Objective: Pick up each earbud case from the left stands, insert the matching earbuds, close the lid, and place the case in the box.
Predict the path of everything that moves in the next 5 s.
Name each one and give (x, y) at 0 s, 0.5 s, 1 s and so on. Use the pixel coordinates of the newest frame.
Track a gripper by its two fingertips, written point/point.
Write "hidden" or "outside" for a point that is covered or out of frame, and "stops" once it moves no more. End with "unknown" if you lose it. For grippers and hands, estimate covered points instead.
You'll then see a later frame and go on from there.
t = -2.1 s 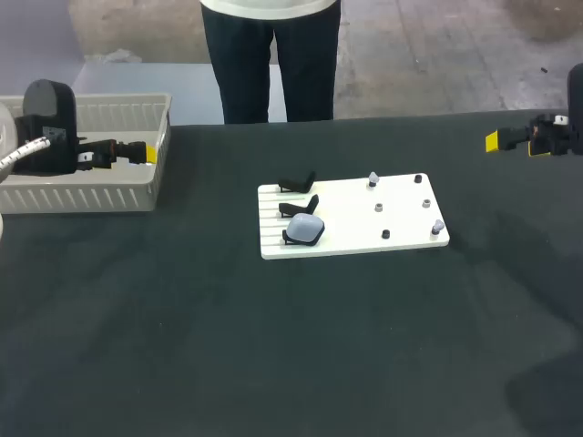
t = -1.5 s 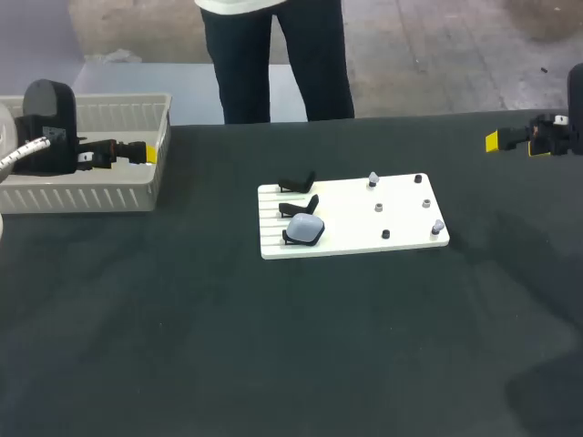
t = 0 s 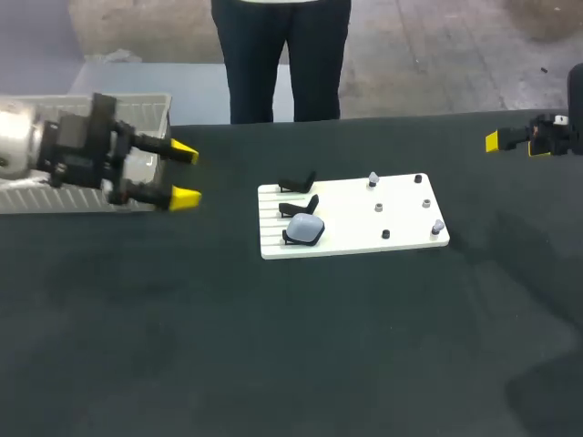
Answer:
robot's left gripper: (196, 159)/(198, 197) (244, 198)/(251, 236) (254, 195)/(260, 232) (269, 202)/(277, 240) (282, 209)/(291, 248) (295, 214)/(303, 250) (302, 219)/(308, 248) (307, 222)/(311, 244) (306, 224)/(309, 243) stops

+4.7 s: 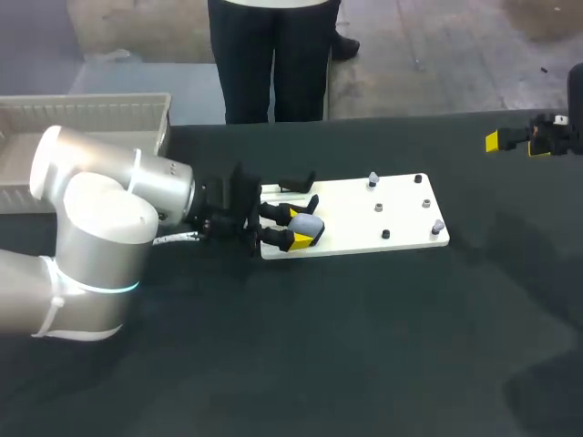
lavender earbud case: (305, 228) (306, 227) (305, 205) (310, 183) (338, 166) (359, 164) (359, 163) (347, 161) (331, 163) (321, 166) (324, 165)
robot's left gripper: (307, 226)/(309, 241) (307, 228)/(309, 238) (304, 217)/(306, 227) (309, 185)/(311, 195) (339, 167)/(341, 177) (360, 167)/(362, 177) (361, 169)/(362, 179) (352, 167)/(354, 178) (334, 165)/(335, 175) (327, 170)/(328, 181) (329, 171)/(330, 182)
robot's right gripper: (490, 147)/(530, 150) (490, 147)/(530, 150) (490, 147)/(530, 150) (472, 152)/(512, 154) (407, 171)/(446, 166) (375, 182)/(411, 176) (372, 173)/(407, 168) (380, 166)/(416, 161) (413, 179)/(456, 175) (434, 200)/(485, 195) (429, 206)/(482, 197)

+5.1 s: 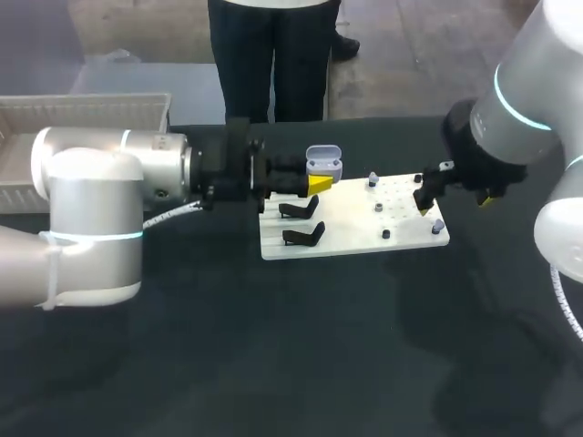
lavender earbud: (438, 226) (438, 226) (438, 226) (438, 226) (438, 226) (438, 226) (438, 226) (438, 226) (439, 226) (440, 221) (428, 201)
robot's right gripper: (426, 211)/(478, 201) (429, 220)/(480, 207) (432, 235)/(482, 220) (426, 236)/(474, 217) (433, 235)/(461, 223) (433, 235)/(457, 224) (432, 235)/(452, 225) (434, 232)/(450, 225) (436, 230)/(444, 226) (436, 224)/(444, 220) (424, 206)/(433, 202)

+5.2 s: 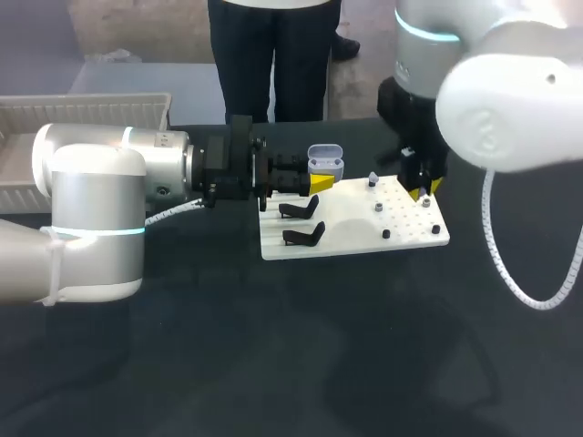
lavender earbud: (423, 193) (413, 188) (403, 183) (394, 178) (379, 178) (364, 178) (349, 173) (338, 156) (336, 151) stops
robot's right gripper: (417, 196)/(426, 192) (414, 189)/(424, 185) (393, 184)/(405, 183) (390, 179)/(401, 182) (386, 178)/(398, 181) (386, 178)/(398, 181) (346, 178)/(357, 182) (337, 156)/(348, 160) (334, 151)/(345, 155) stops

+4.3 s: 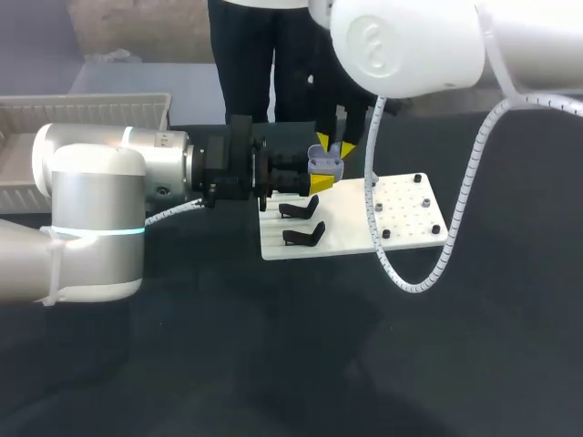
lavender earbud: (335, 150) (335, 152) (334, 153) (334, 157) (333, 161) stops
robot's right gripper: (333, 150)/(344, 154) (331, 151)/(341, 155) (333, 154)/(343, 158) (332, 157)/(342, 160) (330, 162)/(340, 165) (320, 152)/(341, 158) (344, 141)/(402, 148) (361, 144)/(422, 150) (367, 129)/(427, 139) (362, 128)/(417, 144) (360, 155)/(412, 171)

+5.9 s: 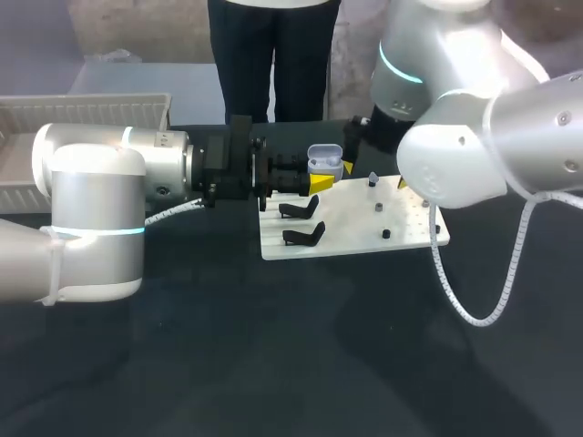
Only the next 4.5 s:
lavender earbud: (373, 178) (373, 178) (373, 178) (373, 178) (373, 178) (373, 178) (373, 177) (373, 177) (381, 162) (388, 148)
robot's right gripper: (355, 171)/(400, 186) (357, 174)/(388, 184) (362, 179)/(390, 189) (363, 178)/(387, 187) (364, 179)/(384, 187) (364, 179)/(383, 186) (369, 181)/(382, 186) (371, 180)/(379, 183) (376, 166)/(385, 169) (386, 149)/(397, 151)

